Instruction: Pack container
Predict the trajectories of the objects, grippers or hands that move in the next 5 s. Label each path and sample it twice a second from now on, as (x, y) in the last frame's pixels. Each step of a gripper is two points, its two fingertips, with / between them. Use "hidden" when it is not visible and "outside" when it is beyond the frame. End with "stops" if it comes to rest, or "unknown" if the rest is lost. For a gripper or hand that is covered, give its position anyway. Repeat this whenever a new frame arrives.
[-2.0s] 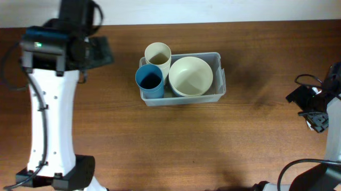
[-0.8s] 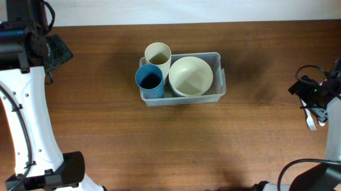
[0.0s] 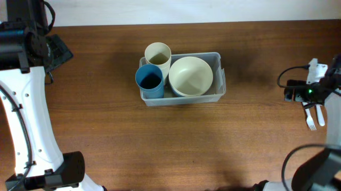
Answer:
white plastic fork: (307, 112) (307, 112) (307, 112) (307, 112) (307, 112) (307, 112) (307, 112) (302, 112) (302, 112) (302, 111) (276, 86)
robot's right gripper: (285, 92)/(312, 96) (293, 105)/(321, 106) (294, 110)/(319, 113) (293, 108)/(318, 110) (289, 108)/(312, 110) (288, 106)/(312, 108) (286, 106)/(309, 107) (292, 106)/(304, 106) (295, 110)/(304, 111) (301, 111)/(301, 111) (299, 93)/(299, 93)

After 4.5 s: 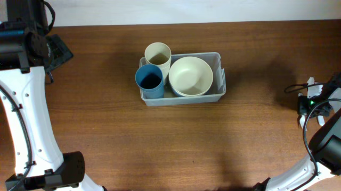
white plastic fork: (302, 111) (276, 86) (251, 60) (236, 59) (224, 64) (218, 71) (211, 77) stops
robot's right gripper: (301, 111)/(301, 111) (299, 93)/(299, 93) (255, 54)/(255, 54) (223, 55)/(223, 55) (222, 62)/(222, 62) (217, 69)/(217, 69) (214, 70)/(220, 70) (242, 56)/(268, 57) (306, 74)/(336, 80) (322, 90)/outside (310, 101)/(335, 97)

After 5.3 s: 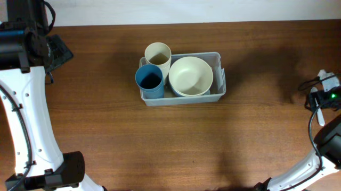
white plastic spoon: (318, 106) (318, 106) (318, 106) (318, 106) (318, 106) (316, 106) (314, 106) (294, 78) (270, 42) (237, 52) (212, 62)
robot's right gripper: (306, 107)/(330, 103) (303, 110)/(325, 107) (303, 111)/(326, 107) (304, 110)/(326, 107) (301, 112)/(323, 109) (302, 111)/(324, 108) (313, 108)/(315, 108) (309, 96)/(310, 96) (263, 43)/(263, 42) (212, 52)/(212, 52) (211, 61)/(211, 61)

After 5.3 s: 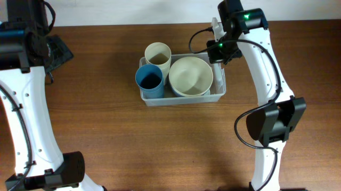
robot's right gripper: (213, 61)/(213, 61) (213, 69)/(215, 69) (214, 62)/(238, 62) (233, 54)/(262, 55) (238, 99)/(272, 92) (232, 111)/(264, 104) (243, 115)/(277, 106) (249, 122)/(282, 118) (239, 116)/(270, 110) stops

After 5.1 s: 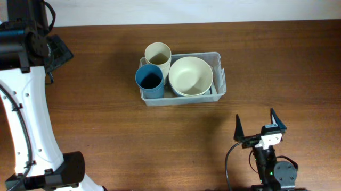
robot's left gripper: (26, 77)/(58, 57) (26, 77)/(58, 57) (26, 77)/(58, 57) (26, 77)/(58, 57) (71, 40)/(104, 32) (85, 74)/(117, 73) (83, 103)/(114, 102) (82, 110)/(113, 110) (80, 112)/(112, 112) (81, 113)/(113, 113) (86, 118)/(116, 118)

